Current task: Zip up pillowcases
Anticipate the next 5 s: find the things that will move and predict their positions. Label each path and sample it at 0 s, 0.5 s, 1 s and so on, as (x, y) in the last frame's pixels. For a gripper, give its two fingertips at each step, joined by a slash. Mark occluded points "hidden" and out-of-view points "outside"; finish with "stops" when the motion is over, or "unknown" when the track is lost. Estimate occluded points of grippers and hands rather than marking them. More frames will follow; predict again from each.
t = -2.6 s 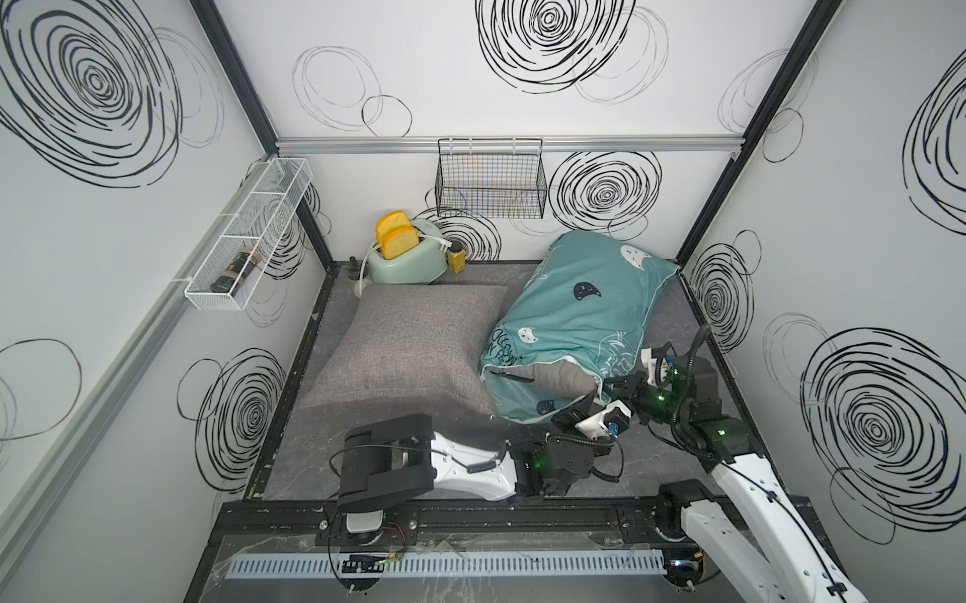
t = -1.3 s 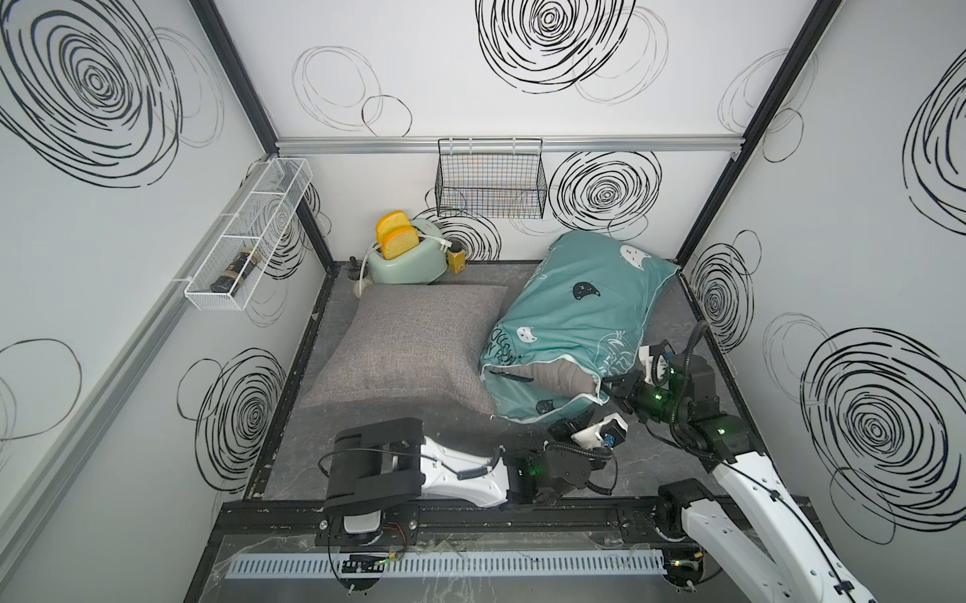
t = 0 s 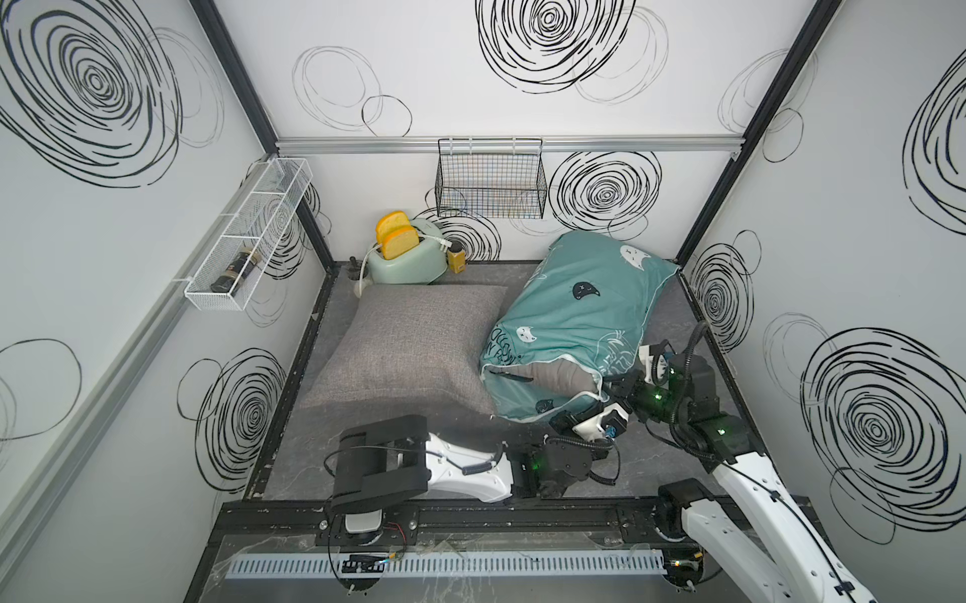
robot's right gripper: (597, 381)/(598, 382) (598, 381)/(599, 382) (598, 381)/(599, 382) (598, 381)/(599, 382) (598, 381)/(599, 382) (598, 381)/(599, 382) (598, 381)/(599, 382) (600, 383)/(601, 383) (597, 384)/(602, 388) (610, 388)/(618, 399) (608, 399)/(617, 413)

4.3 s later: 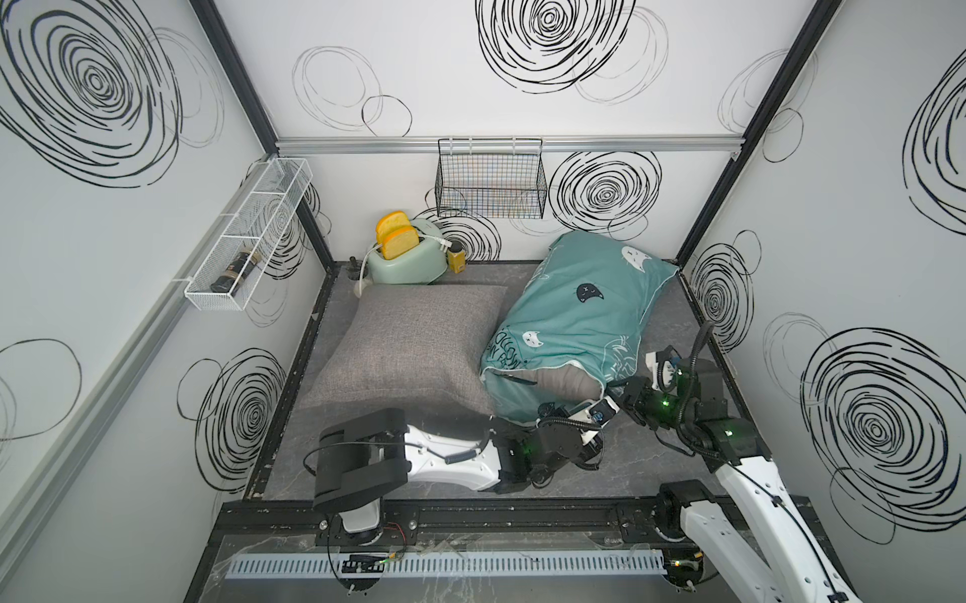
teal cat-print pillow: (578, 324) (578, 326) (578, 326) (580, 326) (580, 326) (583, 324) (594, 322) (605, 321) (611, 320) (613, 325) (613, 330)
robot's left gripper: (600, 409)/(601, 411) (601, 412)/(602, 414) (604, 417)/(605, 418) (606, 423)/(607, 424) (604, 421)/(605, 422) (579, 407)/(580, 408) (544, 395)/(544, 395) (540, 409)/(541, 410) (530, 406)/(531, 407) (512, 377)/(540, 396) (357, 324)/(399, 312)
robot's right gripper: (603, 386)/(611, 395) (609, 396)/(619, 410) (607, 402)/(613, 411) (610, 409)/(611, 410) (617, 409)/(618, 410) (629, 403)/(631, 404) (665, 383)/(666, 384) (706, 367)/(707, 368) (716, 358)/(717, 359) (703, 343)/(724, 364) (674, 320)/(712, 340)

